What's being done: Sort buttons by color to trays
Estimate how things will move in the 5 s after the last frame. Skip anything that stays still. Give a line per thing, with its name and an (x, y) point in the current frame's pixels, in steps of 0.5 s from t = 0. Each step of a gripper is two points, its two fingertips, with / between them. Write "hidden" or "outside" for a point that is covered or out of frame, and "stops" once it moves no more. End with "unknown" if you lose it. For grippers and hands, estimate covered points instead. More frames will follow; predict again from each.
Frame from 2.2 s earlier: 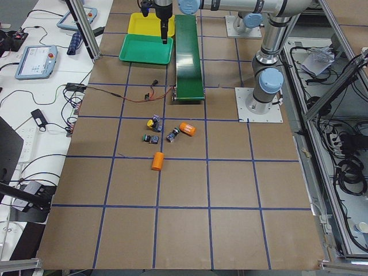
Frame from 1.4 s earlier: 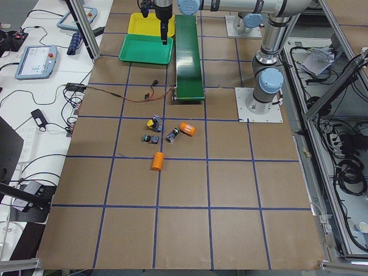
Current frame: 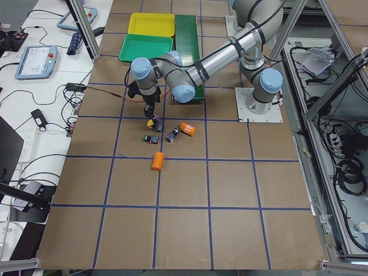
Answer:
yellow push button: (154, 125) (154, 125) (154, 125) (154, 125) (154, 125) (157, 108) (165, 94) (176, 83) (186, 71) (190, 67) (190, 66)
robot's left gripper: (153, 115)/(159, 101) (155, 132)/(160, 119) (151, 129)/(157, 115) (150, 128)/(155, 118) (150, 125)/(153, 119) (155, 104)/(158, 99) (166, 75)/(171, 71) (176, 65)/(182, 64) (185, 66)/(191, 65) (185, 66)/(196, 64) (175, 71)/(190, 68)

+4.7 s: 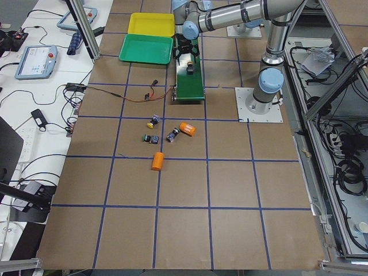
yellow push button: (190, 67) (190, 66) hidden hidden hidden hidden (189, 56) (189, 54) (189, 53) hidden hidden
plain orange cylinder: (158, 162) (158, 162) (158, 162) (158, 162) (158, 162) (158, 162) (159, 156) (162, 144) (168, 127) (183, 94) (190, 76)
robot's left gripper: (180, 66)/(194, 64) (173, 77)/(188, 73) (169, 103)/(184, 96) (160, 129)/(177, 126) (152, 147)/(170, 145) (150, 157)/(167, 158) (152, 161)/(165, 163) (157, 153)/(166, 154) (167, 121)/(176, 121) (179, 91)/(188, 90) (189, 75)/(196, 74)
robot's right gripper: outside outside outside outside outside outside outside outside outside outside (190, 4)/(178, 2)

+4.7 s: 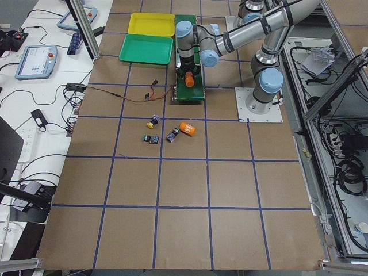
plain orange cylinder: (189, 79) (190, 73) (190, 70) hidden hidden (189, 63) (188, 61) (188, 59) (188, 57) hidden hidden
orange cylinder with white print: (187, 129) (187, 129) (187, 129) (187, 129) (187, 129) (187, 129) (187, 126) (186, 124) (185, 119) (186, 102) (187, 85)
robot's left gripper: (185, 83)/(193, 81) (189, 73)/(197, 72) (182, 74)/(196, 73) (178, 91)/(192, 86) (184, 119)/(195, 109) (187, 132)/(197, 122) (187, 136)/(197, 126) (188, 134)/(194, 129) (183, 119)/(190, 114) (179, 89)/(187, 85) (184, 77)/(192, 75)
robot's right gripper: outside (190, 6)/(178, 5) (193, 12)/(181, 13) (193, 19)/(181, 19) (193, 22)/(180, 23) (193, 25)/(181, 25) (195, 28)/(183, 28) stops

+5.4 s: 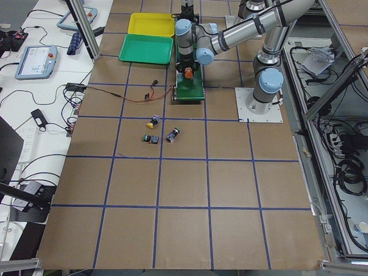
yellow push button: hidden hidden (183, 21) (173, 21) (153, 22) (149, 20) (151, 23) (154, 26) stops
yellow push button: (154, 121) (154, 121) (154, 121) (154, 121) (154, 121) (154, 121) (154, 121) (155, 119) (168, 103) (181, 87) (191, 74)
orange cylinder with white print: (188, 72) (188, 70) (188, 68) (188, 66) (188, 64) (188, 62) (188, 60) (188, 59) hidden hidden hidden
robot's left gripper: (185, 77)/(193, 76) (184, 76)/(196, 74) (175, 84)/(190, 81) (157, 89)/(172, 90) (148, 101)/(162, 104) (147, 114)/(161, 118) (150, 119)/(161, 122) (156, 118)/(161, 119) (167, 104)/(172, 104) (182, 84)/(187, 83) (192, 73)/(197, 72)
robot's right gripper: (195, 30)/(184, 30) (192, 31)/(186, 31) (191, 30)/(185, 30) (180, 21)/(175, 20) (157, 25)/(152, 25) (153, 21)/(148, 21) (156, 23)/(151, 23) (158, 23)/(150, 23) (161, 19)/(153, 19) (178, 18)/(169, 18) (191, 17)/(180, 19)

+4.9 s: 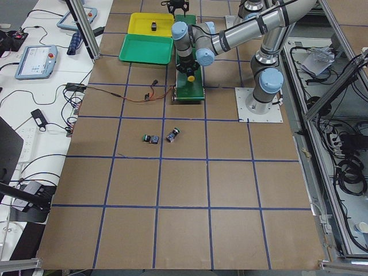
yellow push button: (190, 75) (192, 72) hidden hidden hidden hidden (191, 60) (191, 59) (191, 57) (191, 56) hidden
orange cylinder with white print: hidden hidden hidden hidden (187, 45) (187, 43) (187, 41) (187, 40) (187, 38) (187, 37) hidden
green push button: (173, 135) (173, 135) (173, 135) (173, 135) (172, 135) (172, 135) (171, 135) (169, 134) (168, 133) (171, 125) (179, 104)
robot's left gripper: (190, 74)/(195, 73) (188, 73)/(198, 71) (180, 89)/(194, 85) (171, 105)/(186, 104) (169, 127)/(185, 127) (169, 136)/(184, 136) (167, 135)/(181, 136) (164, 130)/(177, 132) (165, 130)/(175, 132) (170, 123)/(175, 123) (178, 95)/(183, 94)
robot's right gripper: (188, 18)/(178, 19) (194, 19)/(181, 20) (191, 23)/(179, 24) (192, 25)/(179, 26) stops

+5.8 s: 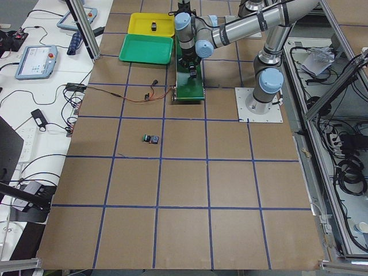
yellow push button: hidden hidden hidden (190, 44) (190, 43) (190, 41) (190, 39) (190, 37) (190, 36) stops
orange cylinder with white print: hidden hidden (186, 28) (186, 27) (186, 26) (186, 24) (186, 22) (186, 21) stops
green push button: (192, 71) (191, 71) (190, 72) (190, 69) (190, 66) (190, 64) (189, 62) (189, 60) hidden hidden hidden
green push button: (151, 139) (151, 139) (151, 139) (151, 139) (151, 139) (150, 139) (150, 140) (151, 136) (155, 123) (160, 111) (163, 102)
robot's left gripper: (190, 71)/(195, 70) (184, 72)/(193, 70) (173, 91)/(187, 84) (162, 113)/(174, 104) (156, 137)/(166, 126) (156, 145)/(164, 135) (156, 144)/(162, 137) (157, 139)/(158, 138) (156, 135)/(157, 134) (166, 115)/(166, 115) (176, 89)/(176, 89)

